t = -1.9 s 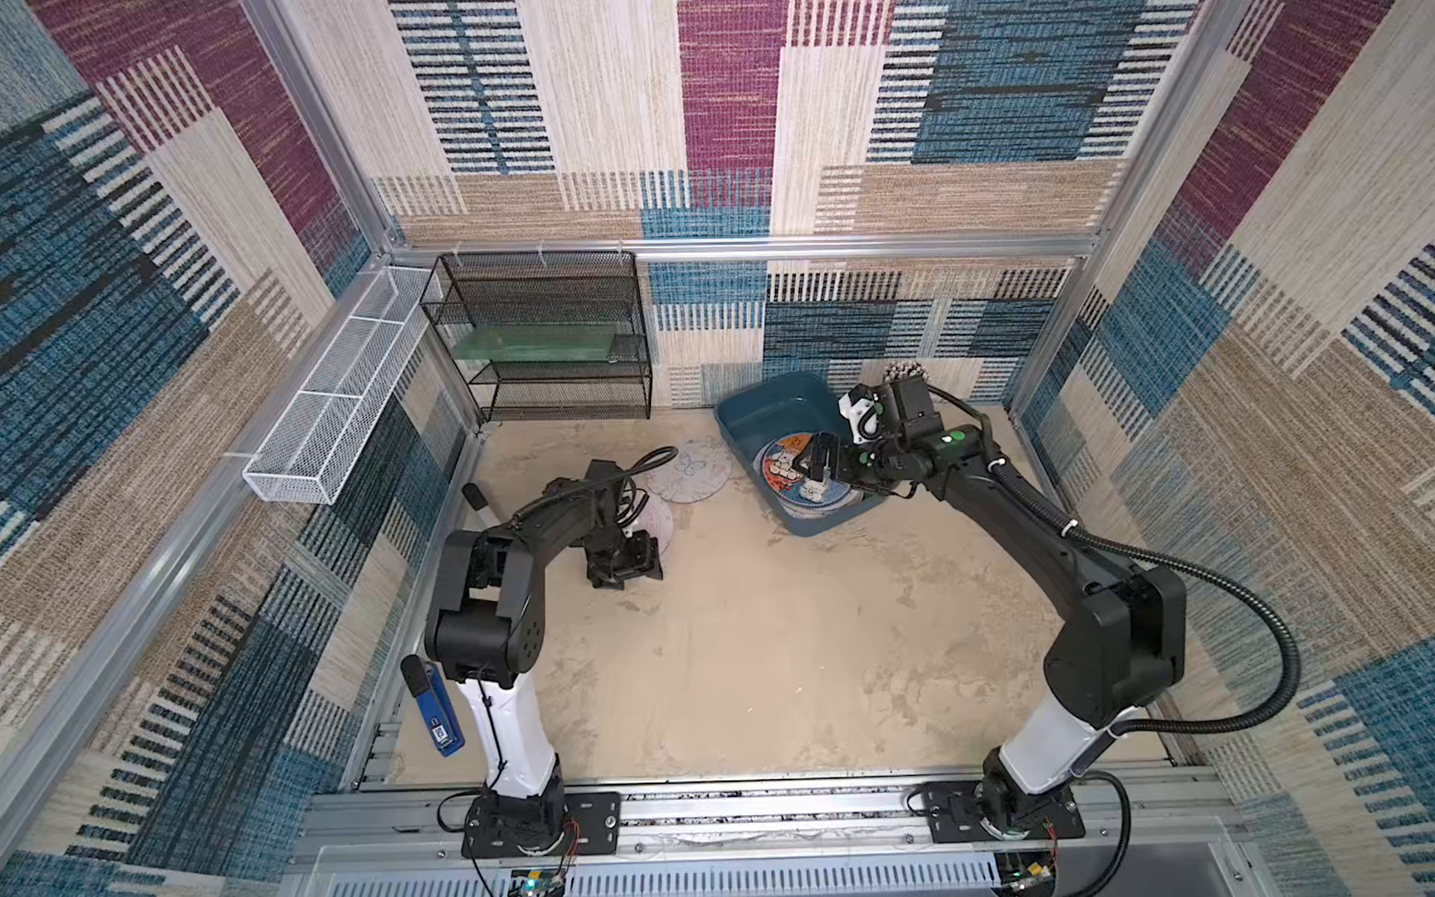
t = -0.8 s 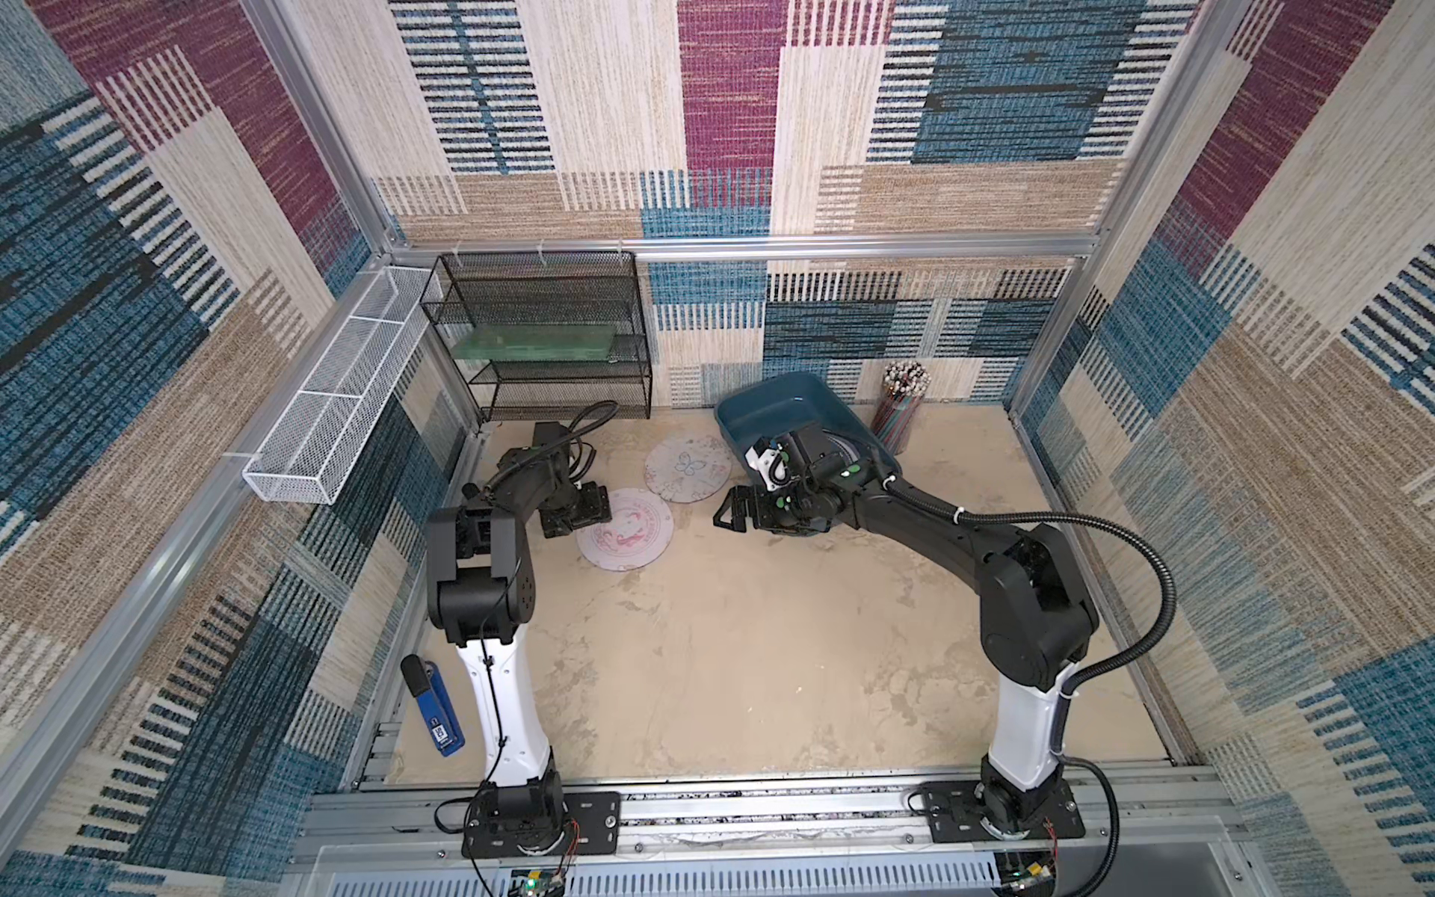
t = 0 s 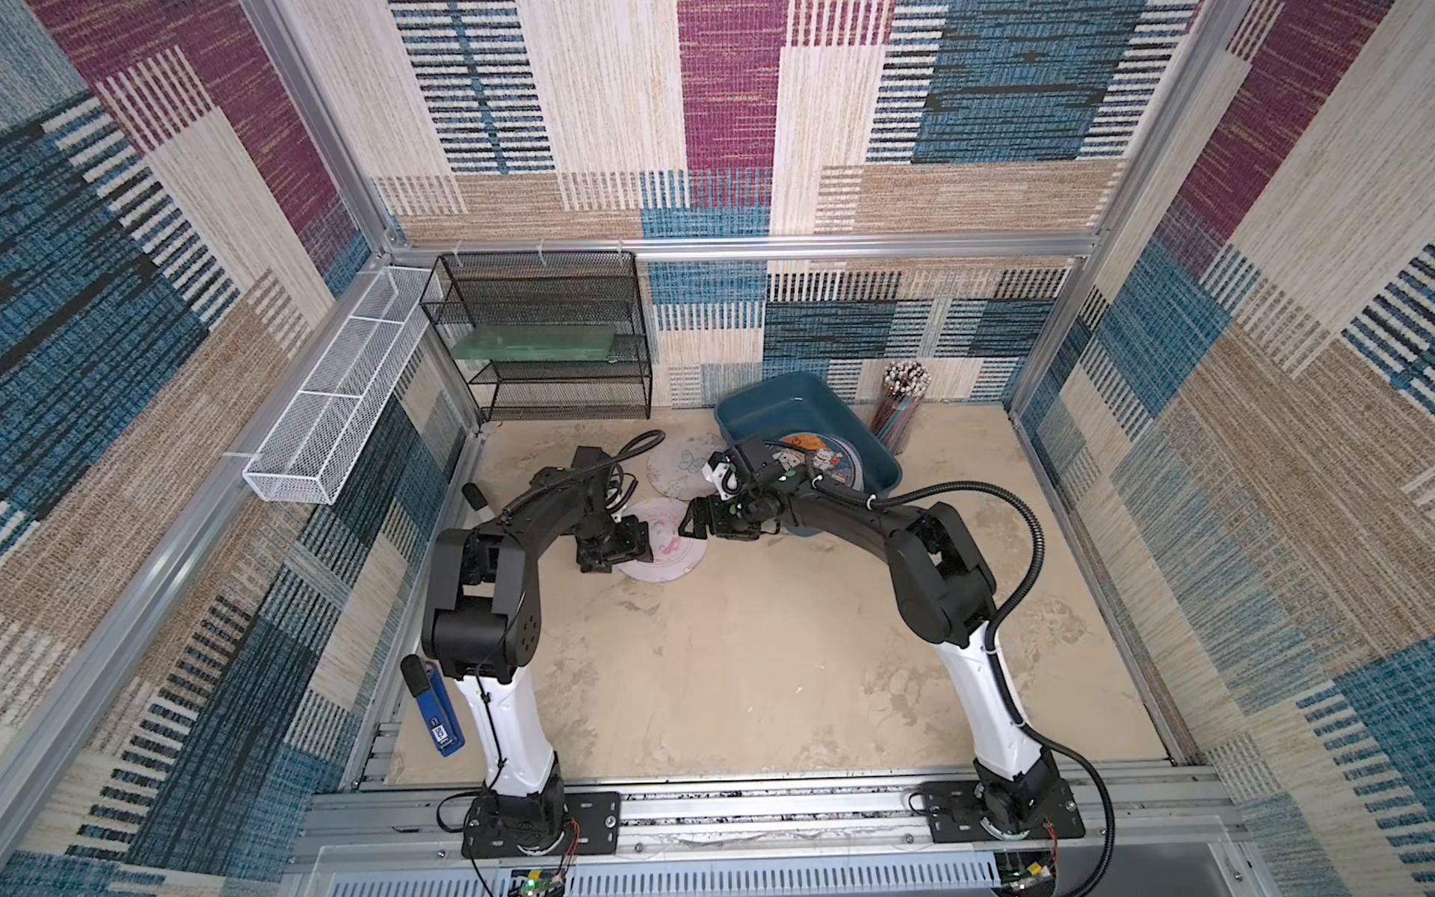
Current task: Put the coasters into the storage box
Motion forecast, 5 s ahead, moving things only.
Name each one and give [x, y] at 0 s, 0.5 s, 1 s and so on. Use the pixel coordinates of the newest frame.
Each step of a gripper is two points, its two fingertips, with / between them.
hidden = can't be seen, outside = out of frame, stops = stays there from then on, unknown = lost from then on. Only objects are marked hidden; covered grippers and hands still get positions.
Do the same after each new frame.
pink round coaster: [659, 540] [657, 540] [651, 538] [648, 538] [650, 526] [695, 508] [755, 488] [816, 469] stops
robot's left gripper: [614, 569]/[651, 560] [605, 549]/[639, 540] [607, 547]/[639, 538] [614, 545]/[634, 540] [630, 538]/[630, 537] [671, 481]/[672, 481] [774, 437]/[775, 437] [803, 467]/[803, 467] [761, 450]/[807, 448] [657, 477]/[696, 466] [639, 486]/[672, 472]
robot's right gripper: [681, 529]/[717, 531] [683, 535]/[714, 538] [673, 534]/[701, 537] [669, 534]/[696, 537] [676, 536]/[709, 542] [725, 546]/[761, 554] [808, 548]/[843, 565] [833, 540]/[866, 559] [828, 542]/[861, 561] [800, 540]/[833, 557] [792, 533]/[826, 549]

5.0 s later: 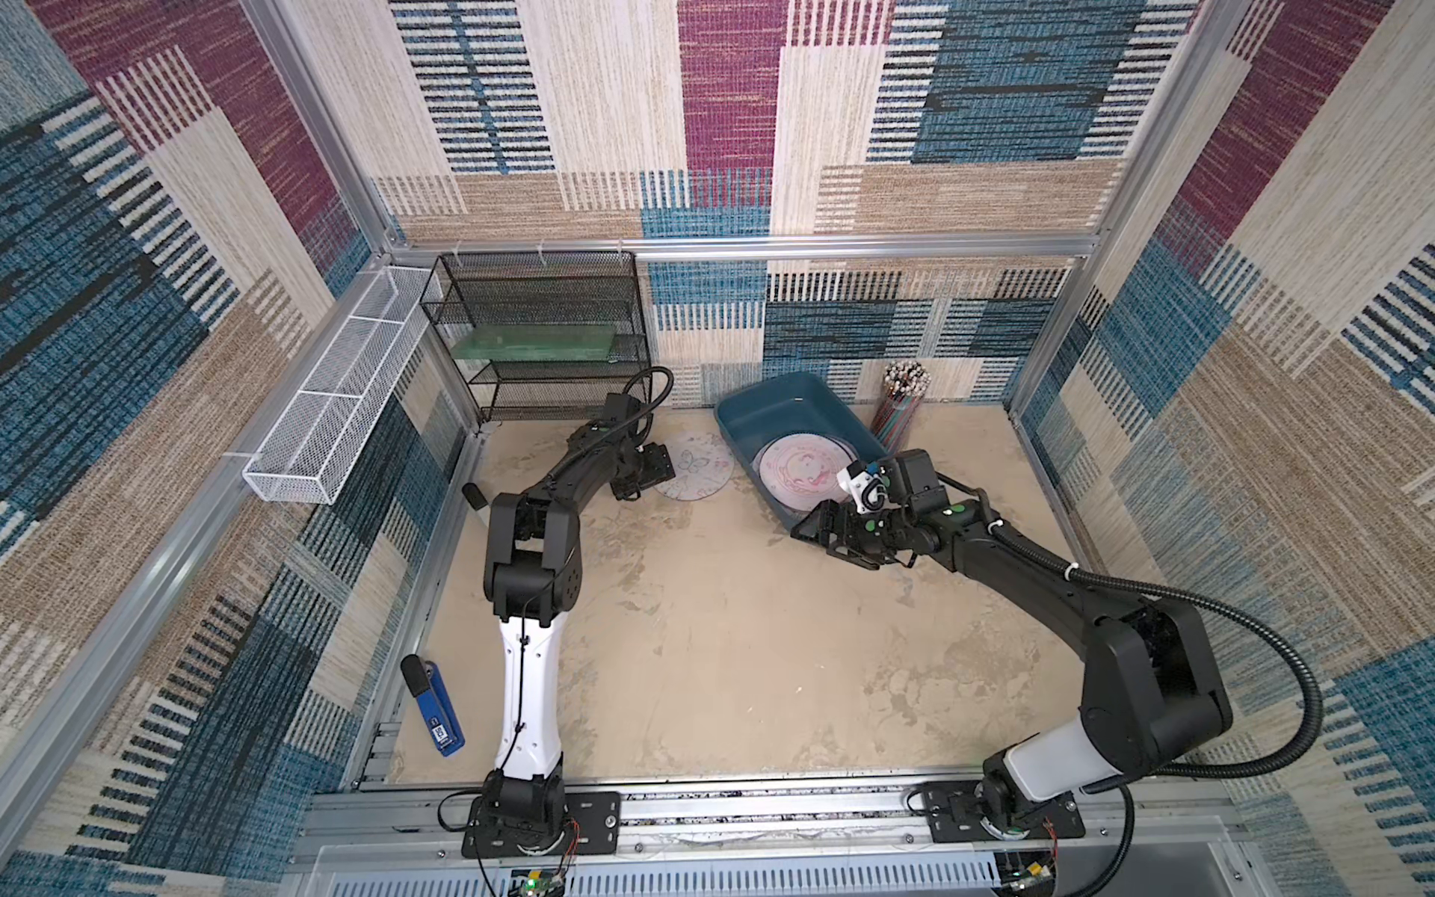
pale grey floral round coaster: [688, 466] [688, 466] [695, 464] [695, 466] [691, 477] [684, 463] [760, 426] [839, 437] [821, 465] [813, 469] [809, 471]
robot's left gripper: [639, 486]/[672, 472] [648, 485]/[675, 473] [658, 478]/[678, 469] [669, 477]/[672, 475] [666, 481]/[667, 481] [677, 441]/[677, 440] [754, 410]/[755, 410] [823, 431]/[823, 430] [788, 464]/[789, 464] [761, 453]/[792, 451] [712, 469]/[752, 471]
robot's right gripper: [792, 533]/[826, 549] [792, 531]/[826, 549] [790, 526]/[823, 543] [791, 525]/[825, 542] [794, 529]/[827, 547] [799, 545]/[832, 563] [815, 562]/[848, 581] [839, 558]/[872, 579] [843, 560]/[875, 581] [841, 557]/[873, 578] [848, 520]/[889, 536]

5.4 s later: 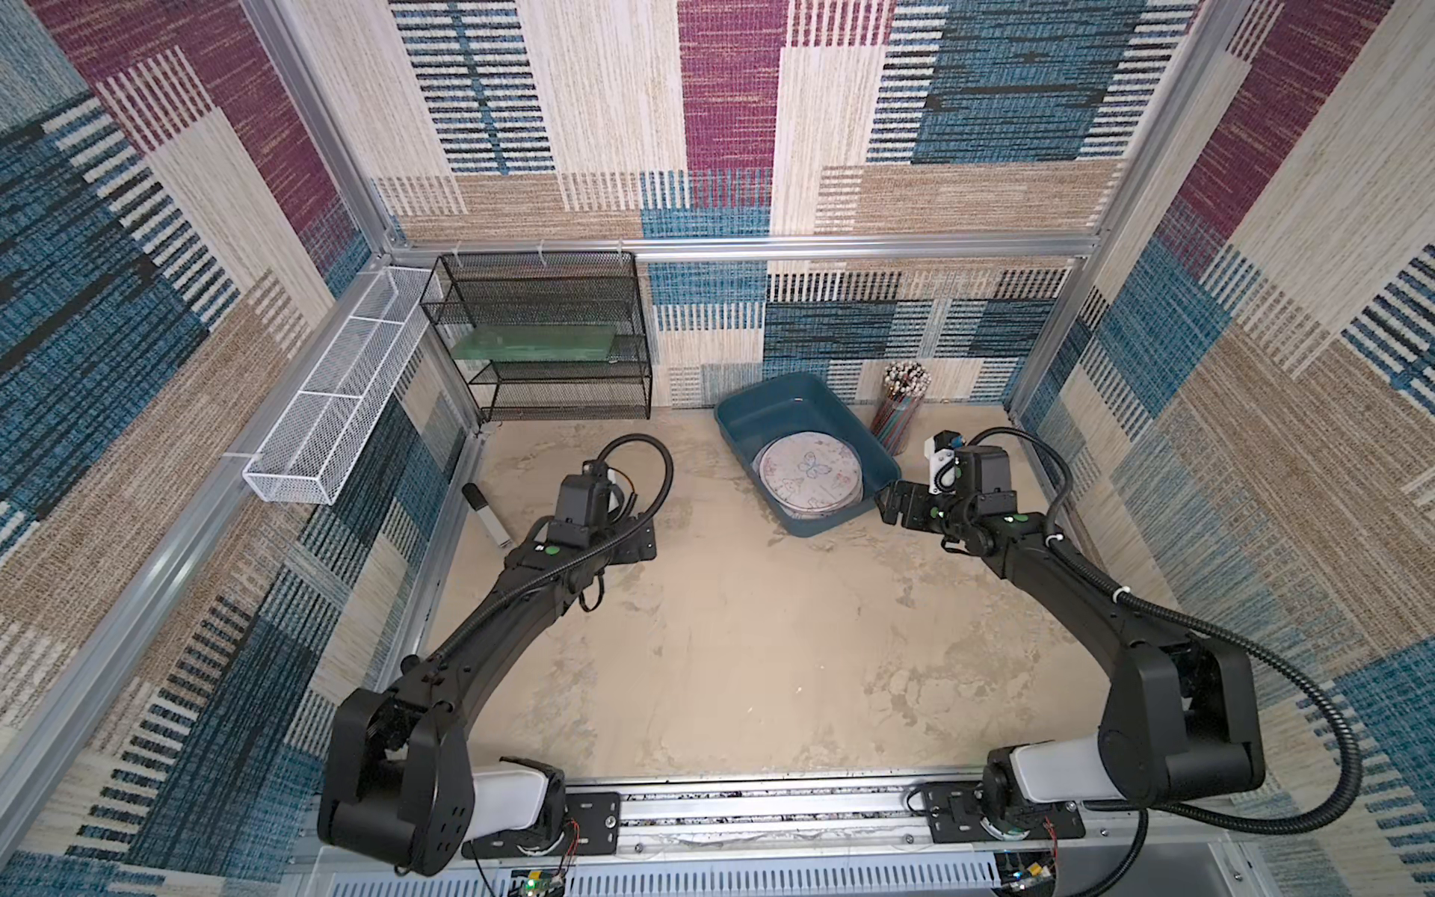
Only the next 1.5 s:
robot's left gripper: [597, 533]/[651, 528] [530, 566]/[589, 560] [533, 554]/[590, 550] [531, 548]/[586, 542]
robot's right gripper: [876, 495]/[923, 503] [933, 512]/[988, 518] stops

